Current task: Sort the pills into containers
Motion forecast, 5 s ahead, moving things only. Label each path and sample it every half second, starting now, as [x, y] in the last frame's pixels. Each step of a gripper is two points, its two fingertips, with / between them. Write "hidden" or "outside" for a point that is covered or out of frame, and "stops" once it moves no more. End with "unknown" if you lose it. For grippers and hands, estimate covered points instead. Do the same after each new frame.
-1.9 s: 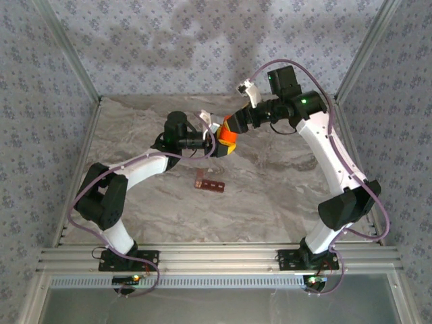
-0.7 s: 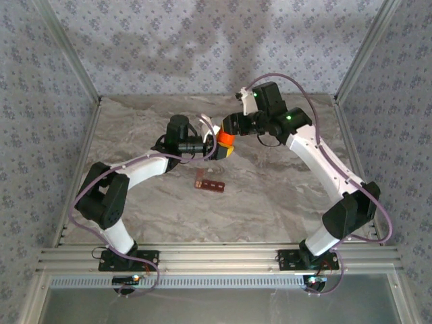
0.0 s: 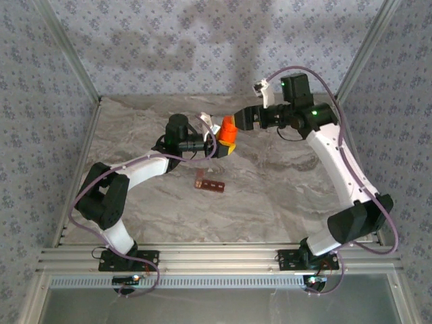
robot's right gripper: [233, 120]/[247, 118] [230, 118]/[243, 113] [227, 122]/[236, 118] [227, 126]/[236, 122] [225, 129]/[237, 123] [232, 126]/[244, 118] [228, 127]/[239, 119] [230, 127]/[236, 122] [227, 126]/[235, 124] [225, 125]/[236, 125] [228, 123]/[245, 123]

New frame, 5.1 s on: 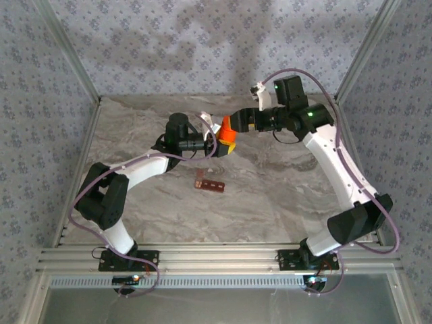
orange pill bottle: [228, 132] [225, 129] [225, 128] [225, 134] [225, 134] [225, 134] [223, 138] [223, 136] [224, 133] [224, 128] [223, 123]
robot's left gripper: [232, 135]/[235, 144] [227, 133]/[230, 142] [229, 132]/[230, 142] [229, 139]/[230, 148] [229, 138]/[230, 147] [228, 138]/[229, 147] [223, 142]/[226, 150] [223, 140]/[226, 148] [226, 136]/[229, 144] [228, 131]/[230, 140] [228, 127]/[230, 135]
robot's right gripper: [230, 123]/[246, 122] [240, 122]/[255, 117] [237, 121]/[250, 114] [229, 124]/[242, 116] [227, 127]/[238, 120] [228, 127]/[234, 122] [223, 130]/[231, 129] [223, 127]/[230, 127] [222, 124]/[233, 125] [227, 120]/[243, 120] [241, 112]/[254, 108]

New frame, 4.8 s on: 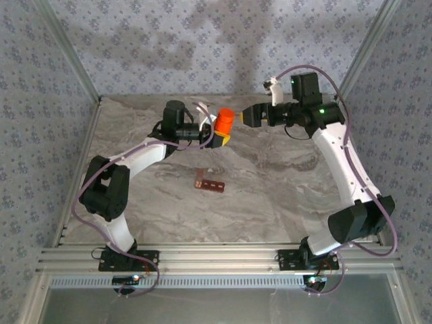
robot's right gripper: [240, 117]/[255, 115] [239, 106]/[251, 101] [227, 104]/[239, 98] [221, 113]/[233, 105] [224, 116]/[231, 110] [223, 115]/[231, 112] [222, 114]/[231, 113] [223, 115]/[237, 114] [239, 107]/[255, 104] [235, 115]/[247, 108] [229, 117]/[239, 109]

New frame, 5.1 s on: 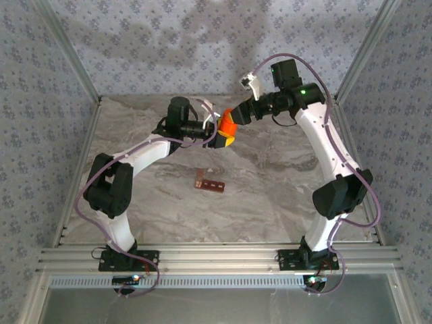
robot's right gripper: [229, 117]/[239, 110] [230, 117]/[235, 113] [228, 119]/[235, 118] [227, 118]/[236, 118] [226, 116]/[239, 116] [241, 110]/[254, 105] [233, 110]/[244, 104] [228, 116]/[236, 111] [229, 117]/[235, 113] [228, 118]/[235, 119] [229, 114]/[240, 115]

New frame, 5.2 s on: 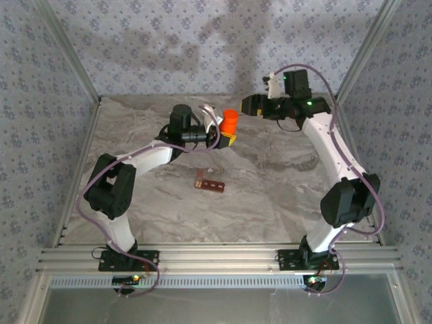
orange pill bottle: [228, 126] [227, 122] [228, 119] [228, 120] [228, 120] [227, 120] [227, 120] [227, 120] [228, 119] stops
robot's right gripper: [240, 108]/[253, 111] [241, 120]/[254, 118] [236, 117]/[248, 110] [229, 114]/[239, 107] [229, 113]/[235, 108] [228, 114]/[233, 109] [227, 114]/[233, 109] [226, 113]/[233, 110] [229, 117]/[240, 112] [235, 128]/[244, 122] [227, 127]/[236, 120]

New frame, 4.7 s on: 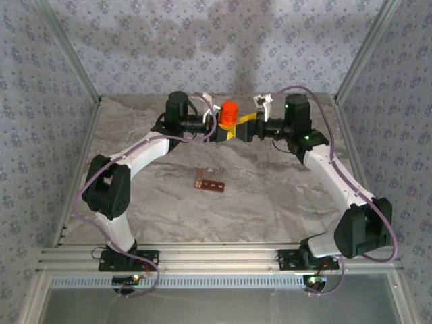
robot's left gripper: [235, 123]/[235, 131] [236, 122]/[236, 131] [234, 122]/[235, 129] [233, 120]/[235, 127] [234, 119]/[235, 126] [233, 120]/[235, 127] [233, 117]/[235, 124] [232, 115]/[235, 121] [232, 114]/[235, 119] [229, 112]/[231, 118] [233, 122]/[233, 129]
robot's right gripper: [231, 128]/[240, 121] [226, 125]/[235, 119] [227, 121]/[232, 118] [228, 119]/[233, 117] [227, 116]/[233, 114] [226, 115]/[230, 112] [229, 111]/[233, 110] [233, 110]/[236, 109] [235, 108]/[240, 108] [250, 112]/[259, 112] [250, 87]/[262, 87]

